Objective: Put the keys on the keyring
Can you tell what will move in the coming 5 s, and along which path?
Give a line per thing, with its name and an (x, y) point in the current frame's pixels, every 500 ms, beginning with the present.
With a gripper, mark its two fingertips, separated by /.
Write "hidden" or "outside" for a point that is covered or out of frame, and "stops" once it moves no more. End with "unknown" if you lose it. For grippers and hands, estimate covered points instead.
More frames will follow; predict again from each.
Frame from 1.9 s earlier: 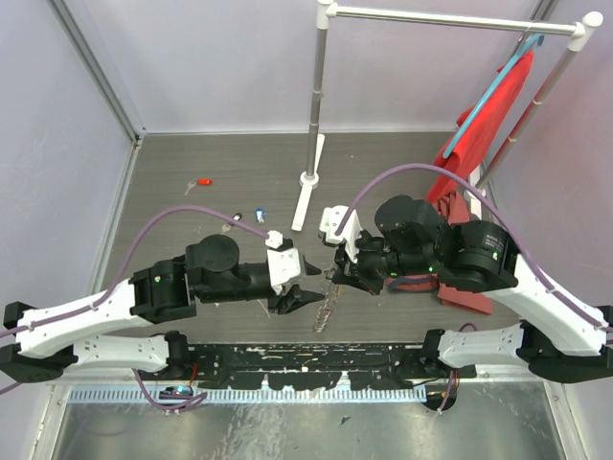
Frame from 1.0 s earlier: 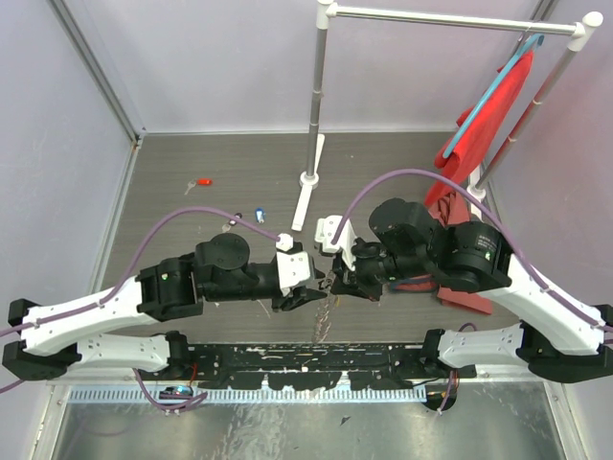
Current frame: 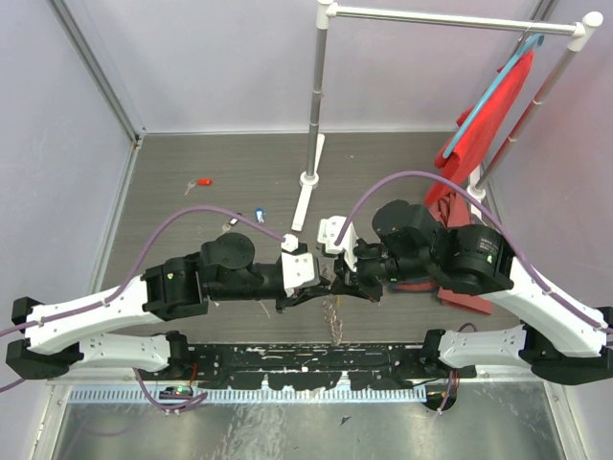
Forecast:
large metal keyring with small rings: (331, 305) (327, 302) (322, 297) (312, 286) (306, 281) stops
key with yellow tag: (338, 301) (334, 299) (330, 294) (319, 282) (315, 278) stops
key with red tag: (333, 324) (324, 317) (318, 311) (309, 302) (303, 299) (307, 301) stops
robot's left gripper: (330, 285)/(331, 291) (331, 288)/(331, 288) (325, 283)/(325, 283) (310, 266)/(310, 266) (305, 263)/(305, 263) stops
robot's right gripper: (332, 289)/(332, 289) (333, 289)/(333, 289) (331, 269)/(337, 255) (320, 258)/(329, 248) (304, 261)/(314, 252) (307, 264)/(313, 258) (311, 262)/(312, 261) stops

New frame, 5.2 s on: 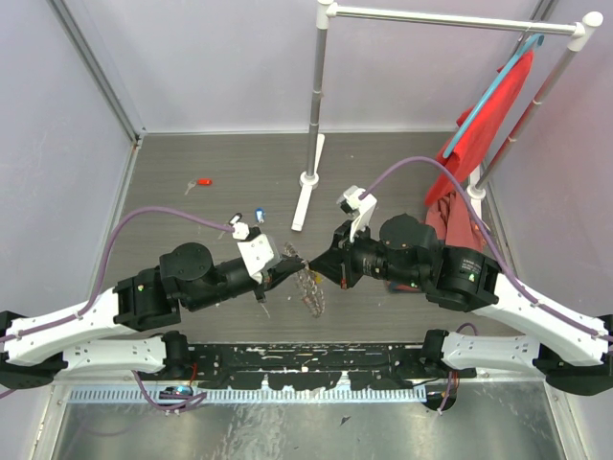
large metal keyring with small rings: (306, 279) (304, 280) (308, 284) (311, 295) (314, 302) (317, 303) (327, 302) (331, 304) stops
key with yellow tag: (316, 276) (316, 278) (318, 283) (321, 295) (325, 305) (325, 305) (334, 302) (343, 301) (347, 304) (343, 307) (341, 307)
key with red tag: (308, 299) (302, 300) (309, 305) (309, 317) (312, 324) (321, 323) (325, 322) (327, 319) (328, 319) (327, 324) (328, 325)
robot's left gripper: (304, 262)/(304, 262) (305, 263)/(305, 263) (308, 268)/(308, 268) (317, 283)/(317, 283) (318, 288)/(318, 288) (318, 288)/(318, 288) (314, 279)/(315, 296) (319, 275)/(323, 295) (318, 273)/(323, 295) (331, 282)/(333, 298) (334, 288)/(335, 296)
robot's right gripper: (312, 263)/(312, 263) (310, 265)/(310, 265) (334, 266)/(340, 255) (323, 291)/(325, 269) (317, 291)/(317, 281) (318, 288)/(318, 288) (332, 284)/(332, 284) (340, 283)/(340, 283) (345, 291)/(345, 291) (340, 293)/(340, 293) (339, 293)/(339, 293)

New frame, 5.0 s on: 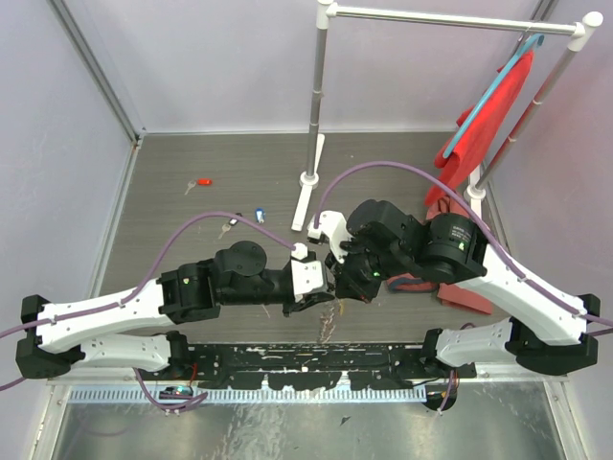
large metal keyring with small rings: (329, 308) (335, 310) (329, 300) (321, 288) (316, 281) (311, 276) stops
key with yellow tag: (341, 307) (341, 309) (334, 297) (327, 284) (323, 276) (320, 270) stops
key with red tag: (328, 325) (331, 327) (326, 318) (322, 308) (315, 301) (307, 294) (309, 290) (313, 295) (315, 292) (317, 290) (303, 296)
robot's left gripper: (334, 289)/(335, 296) (335, 293)/(335, 293) (330, 286)/(330, 286) (319, 272)/(319, 272) (307, 255)/(307, 255) (306, 255)/(306, 255) (305, 254)/(305, 254) (305, 255)/(305, 255) (305, 254)/(305, 254) (306, 254)/(306, 254) (311, 257)/(311, 257)
robot's right gripper: (339, 293)/(339, 293) (339, 295)/(339, 295) (335, 277)/(340, 269) (343, 259)/(351, 252) (327, 252)/(337, 248) (317, 253)/(325, 250) (317, 255)/(318, 255) (318, 255)/(318, 255) (320, 256)/(320, 256) (322, 256)/(323, 256) (329, 252)/(338, 248)

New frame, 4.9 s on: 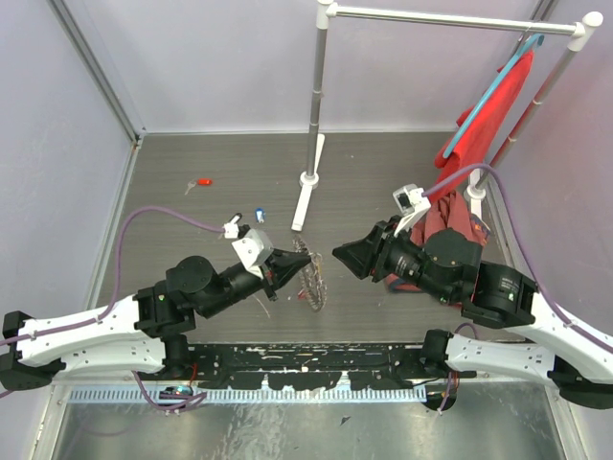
large metal keyring with small rings: (310, 273) (313, 280) (316, 274) (313, 276) (311, 279) (321, 291) (323, 291) (323, 291) (321, 292) (327, 297) (327, 299)
key with yellow tag: (318, 266) (321, 270) (320, 269) (320, 270) (324, 273) (331, 288) (332, 290) (333, 292) (331, 293) (336, 296) (341, 298)
key with red tag: (303, 293) (305, 306) (317, 297) (310, 301) (304, 305) (318, 311) (320, 311) (320, 311) (318, 313) (327, 320) (321, 321)
robot's left gripper: (309, 256)/(309, 256) (311, 257)/(311, 257) (311, 257)/(311, 257) (311, 257)/(311, 257) (311, 258)/(311, 258) (321, 272)/(321, 272) (323, 275)/(323, 275) (323, 275)/(323, 275) (323, 276)/(323, 276) (318, 268)/(321, 283) (322, 274)/(325, 290)
robot's right gripper: (332, 250)/(340, 247) (320, 257)/(330, 252) (320, 257)/(325, 255) (321, 259)/(323, 258) (324, 258)/(331, 254) (325, 264)/(328, 257) (323, 279)/(326, 268) (327, 280)/(328, 272) (324, 278)/(324, 278) (328, 281)/(328, 281) (331, 286)/(331, 286)

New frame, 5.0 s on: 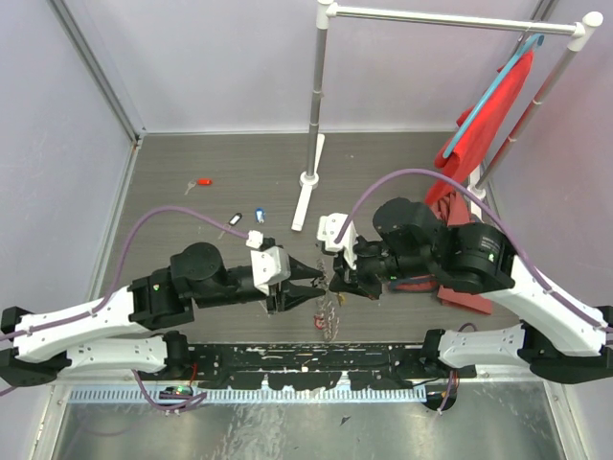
large metal keyring with small rings: (327, 299) (329, 302) (330, 301) (330, 300) (321, 292) (318, 288) (313, 281) stops
key with yellow tag: (341, 298) (343, 299) (344, 300) (344, 298) (329, 290) (324, 283) (322, 277) (321, 275) (322, 275) (322, 276) (325, 279)
key with red tag: (320, 321) (325, 324) (332, 322) (333, 321) (319, 310) (317, 308) (309, 300) (313, 304) (315, 301) (314, 301) (310, 299)
robot's left gripper: (323, 276)/(326, 290) (325, 277)/(327, 291) (329, 281)/(330, 289) (331, 286)/(331, 286) (322, 278)/(322, 278) (315, 271)/(315, 271) (311, 263)/(311, 263) stops
robot's right gripper: (331, 286)/(331, 286) (333, 287)/(333, 287) (333, 288)/(333, 288) (334, 288)/(334, 288) (343, 278)/(348, 260) (332, 266)/(340, 257) (326, 261)/(333, 256) (317, 264)/(323, 260) (320, 262)/(320, 262) stops

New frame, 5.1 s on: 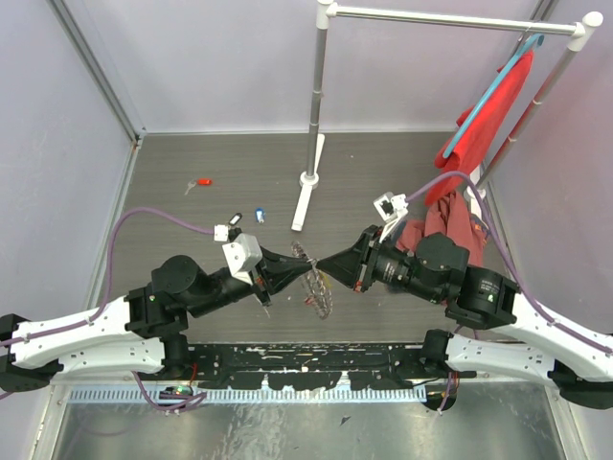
large metal keyring with small rings: (313, 280) (314, 282) (316, 287) (321, 297) (325, 306) (331, 311) (333, 306) (330, 298) (331, 302) (329, 307) (329, 307)
key with yellow tag: (326, 280) (321, 276) (324, 285) (329, 296) (332, 305) (336, 310) (339, 302) (340, 292) (344, 292) (338, 296) (336, 298)
key with red tag: (308, 299) (308, 306) (308, 308) (317, 317) (324, 326) (332, 332) (331, 324) (325, 313) (336, 319) (325, 322) (323, 317)
robot's left gripper: (311, 263)/(311, 263) (312, 264)/(312, 264) (317, 270)/(317, 270) (330, 292)/(330, 292) (331, 293)/(331, 293) (331, 296)/(331, 296) (329, 286)/(330, 297) (324, 273)/(327, 286) (328, 275)/(332, 290) (330, 277)/(333, 288) (333, 282)/(334, 290)
robot's right gripper: (317, 262)/(318, 262) (317, 264)/(322, 261) (334, 269)/(341, 256) (337, 295)/(338, 281) (332, 300)/(332, 292) (330, 297)/(330, 297) (334, 290)/(334, 290) (336, 282)/(336, 282) (340, 284)/(340, 284) (339, 287)/(339, 287) (337, 289)/(337, 289)

